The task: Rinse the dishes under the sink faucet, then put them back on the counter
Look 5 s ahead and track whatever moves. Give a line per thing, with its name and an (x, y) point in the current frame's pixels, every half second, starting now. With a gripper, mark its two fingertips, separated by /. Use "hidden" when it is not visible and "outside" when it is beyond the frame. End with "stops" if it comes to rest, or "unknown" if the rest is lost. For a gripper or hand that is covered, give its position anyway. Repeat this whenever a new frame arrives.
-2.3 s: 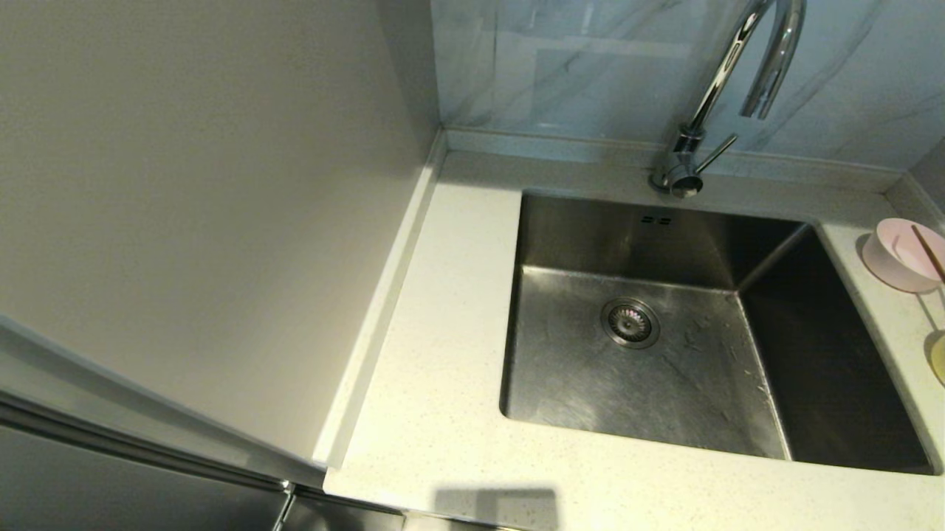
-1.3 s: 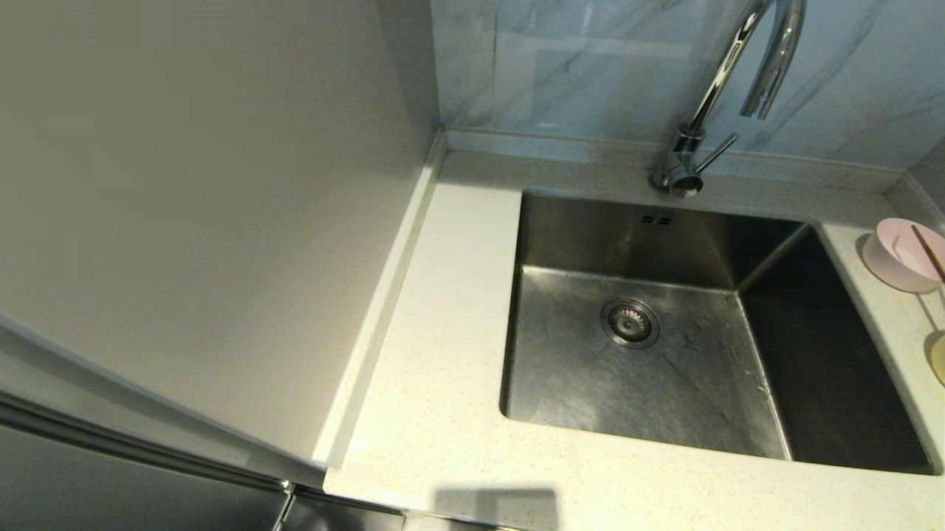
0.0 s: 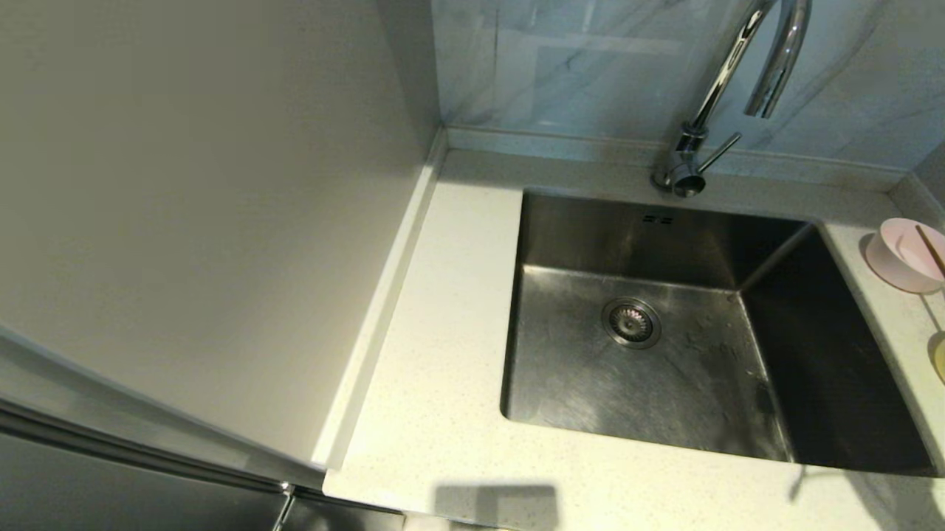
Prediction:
robot's right gripper: outside (865, 295)/(930, 290) (868, 275)/outside (922, 276)/outside (928, 290)/outside (919, 307)/outside (924, 310)/outside outside outside outside (905, 288)/(910, 287)

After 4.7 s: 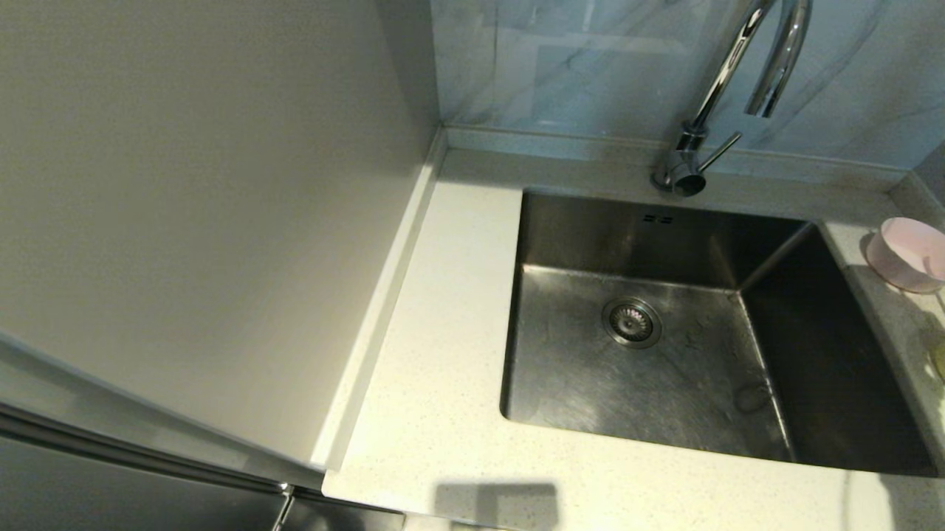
wooden chopstick: hidden (846, 327) (826, 340) (801, 355) (774, 364) (739, 340) (738, 349) (725, 356) (716, 350) stops
robot's right gripper: outside (853, 318)/(857, 318) (837, 359)/(842, 359) (822, 386)/(826, 386) (766, 367)/(770, 367) (735, 345)/(738, 345) (738, 354)/(741, 354) (725, 362)/(728, 362) (714, 352)/(716, 351) (712, 346)/(733, 344) (711, 336)/(755, 330)

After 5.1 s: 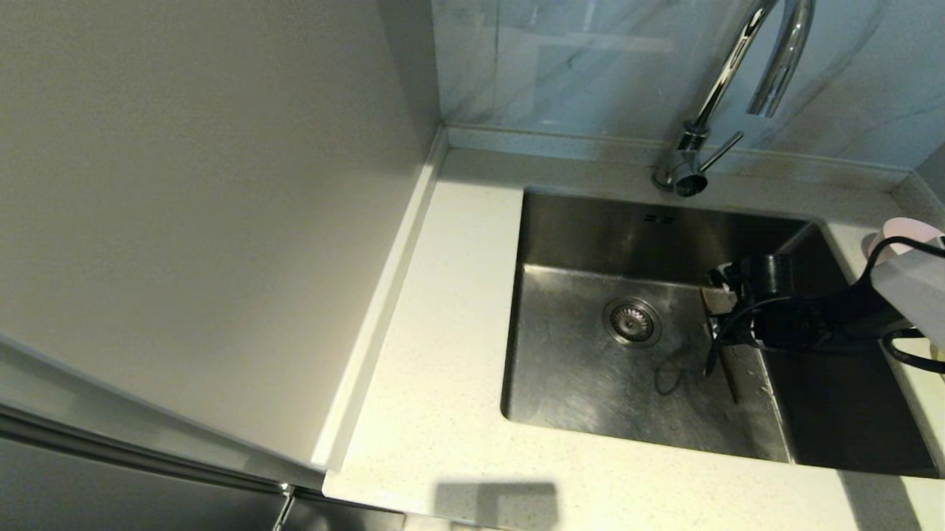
robot's right gripper: (714, 332)/(760, 326) (754, 270)/(822, 257) (899, 219)/outside outside outside outside outside (926, 303)/outside (934, 300)/outside outside outside

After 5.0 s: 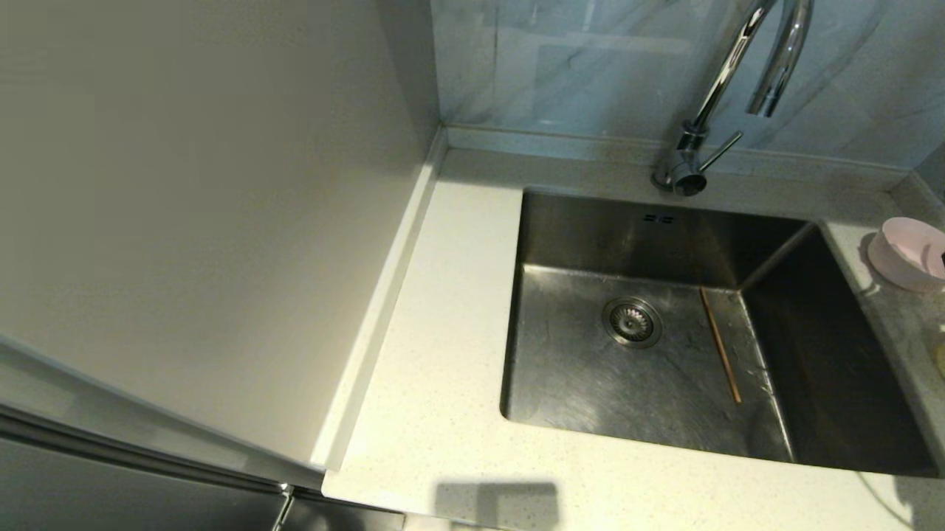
wooden chopstick: hidden (942, 195) (894, 247) (830, 299) (786, 316) (755, 327) (729, 333) (721, 336) (716, 340) (708, 342) (695, 344)
robot's right gripper: outside outside (894, 245)/(899, 244) (812, 276)/(816, 276) (772, 298)/(776, 297) (743, 306)/(746, 306) (722, 311)/(724, 311) (710, 322)/(713, 322) (707, 319)/(709, 319) (704, 323)/(722, 320) (696, 315)/(737, 310)

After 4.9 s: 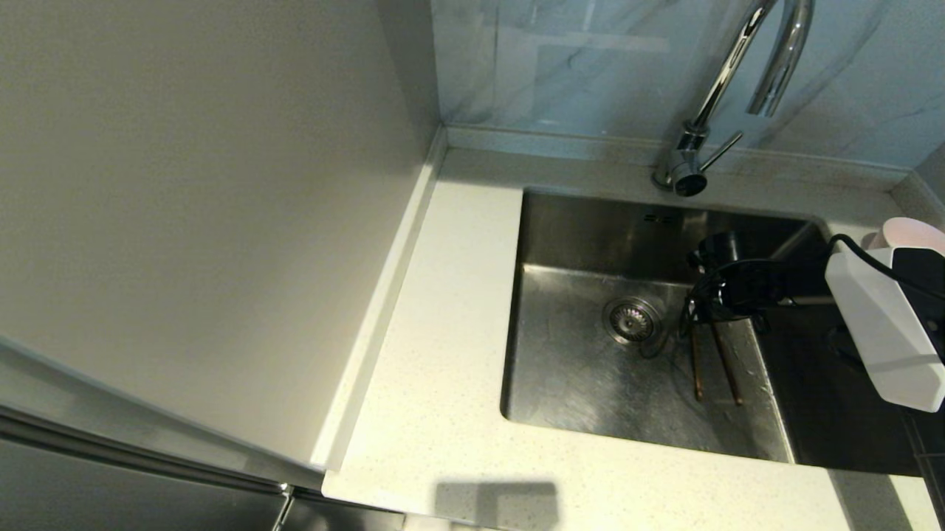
robot's right gripper: (696, 318)/(733, 313) (706, 301)/(757, 295) (763, 259)/(834, 249) (880, 220)/(911, 214) (915, 222)/(918, 222) (901, 234)/(903, 234) (889, 243)/(891, 243) (875, 237)/(909, 230) (853, 247)/(917, 236) (853, 252)/(927, 241) (880, 257)/(894, 255)

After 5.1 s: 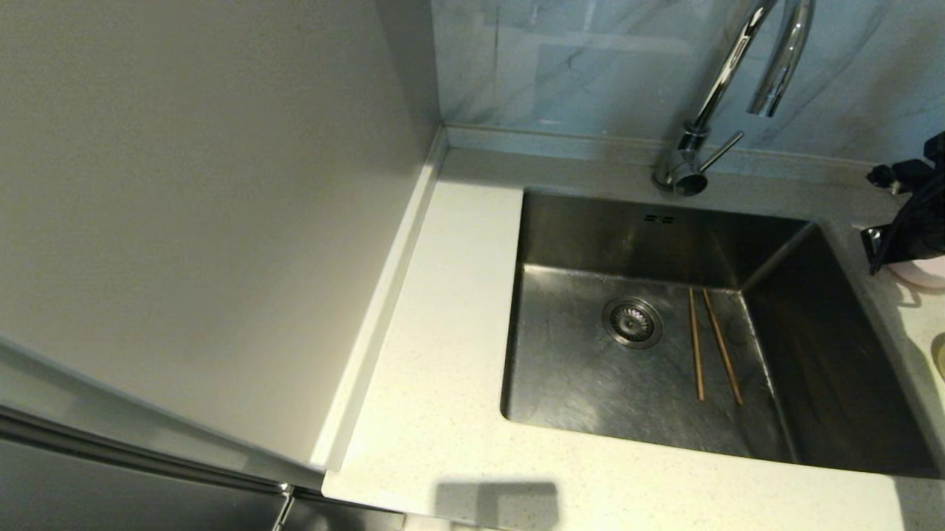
pink bowl: (920, 252) (912, 243) (863, 241) (792, 262) (718, 286) (644, 311) (631, 314) stops
robot's right gripper: (886, 256)/(887, 256) (877, 247)/(879, 246) (818, 243)/(820, 242) (720, 286)/(722, 286) (650, 312)/(651, 312) (610, 317)/(611, 317) (597, 312)/(598, 312) (599, 318)/(600, 318) (594, 321)/(606, 317) (594, 306)/(630, 297) (668, 264)/(695, 258)

